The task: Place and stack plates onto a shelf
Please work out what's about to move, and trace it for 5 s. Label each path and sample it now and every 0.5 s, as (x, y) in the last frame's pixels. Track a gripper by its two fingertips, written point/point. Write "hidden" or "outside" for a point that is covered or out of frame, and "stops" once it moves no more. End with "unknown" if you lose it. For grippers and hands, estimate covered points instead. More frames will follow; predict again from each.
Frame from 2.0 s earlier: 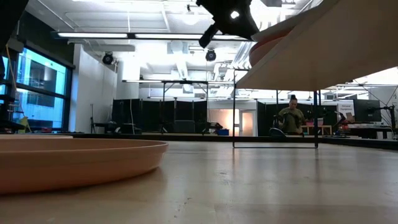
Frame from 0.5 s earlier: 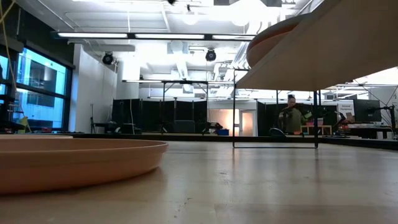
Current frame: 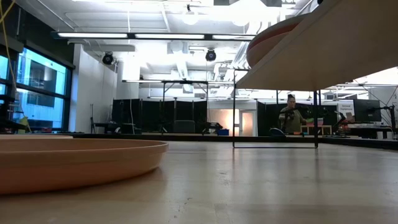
beige plate: (28, 141) (28, 141) (28, 141) (28, 141) (28, 141) (28, 141) (28, 141) (28, 141) (28, 141) (32, 141) (36, 141)
robot's left gripper: outside outside outside outside outside outside outside outside outside (69, 114)/(72, 113) (46, 136)/(46, 138)
robot's right gripper: outside (329, 6)/(329, 6) (333, 25)/(333, 25) outside (328, 34)/(328, 34) (320, 33)/(320, 33) outside outside outside outside outside

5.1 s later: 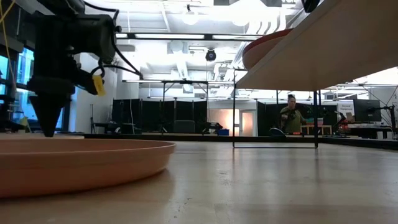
beige plate: (37, 141) (37, 141) (45, 142) (89, 96) (124, 59) hidden hidden hidden (317, 11) stops
terracotta plate: (68, 166) (68, 166) (70, 166) (77, 168) (82, 170) stops
robot's left gripper: (49, 135)/(49, 137) (43, 138)/(42, 141) (34, 145)/(33, 145) (69, 104)/(69, 104) (110, 57)/(110, 57) outside outside outside (317, 4)/outside outside (244, 3)/(244, 3)
robot's right gripper: outside outside outside outside outside outside outside outside outside (300, 1)/(300, 1) (301, 3)/(301, 3)

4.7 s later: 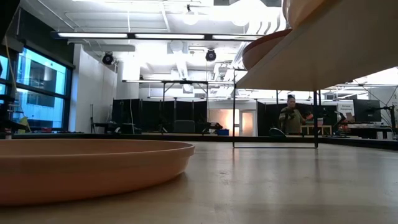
beige plate: (317, 11) (317, 11) (317, 11) (317, 11) (317, 11) (323, 9) (328, 7) stops
robot's left gripper: outside (252, 2)/(252, 2) outside (281, 2)/(281, 2) (280, 0)/(280, 0) outside outside outside outside outside outside
robot's right gripper: (300, 2)/(300, 2) (302, 2)/(302, 3) outside outside outside (306, 3)/(306, 3) (306, 4)/(306, 4) (306, 4)/(306, 4) outside outside outside

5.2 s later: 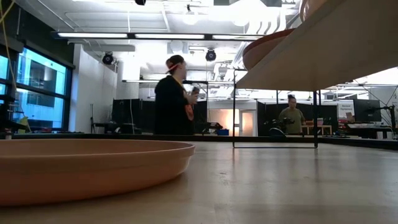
terracotta plate: (82, 170) (82, 170) (82, 170) (82, 170) (82, 170) (78, 140) (75, 110) hidden hidden hidden (326, 2)
robot's left gripper: outside outside (161, 16)/(162, 4) (102, 80)/(101, 65) (80, 145)/(77, 143) (73, 153)/(73, 153) (112, 66)/(112, 66) outside outside outside outside

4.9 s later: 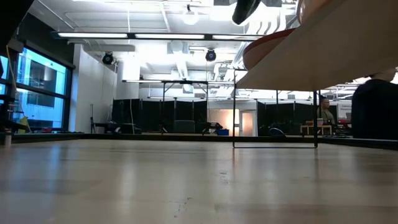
robot's left gripper: outside outside outside outside outside outside outside outside outside outside (13, 71)/outside

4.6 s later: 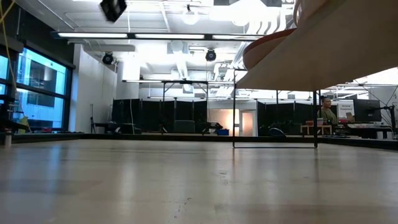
robot's left gripper: outside outside outside outside (10, 35)/(10, 35) outside outside outside outside outside outside

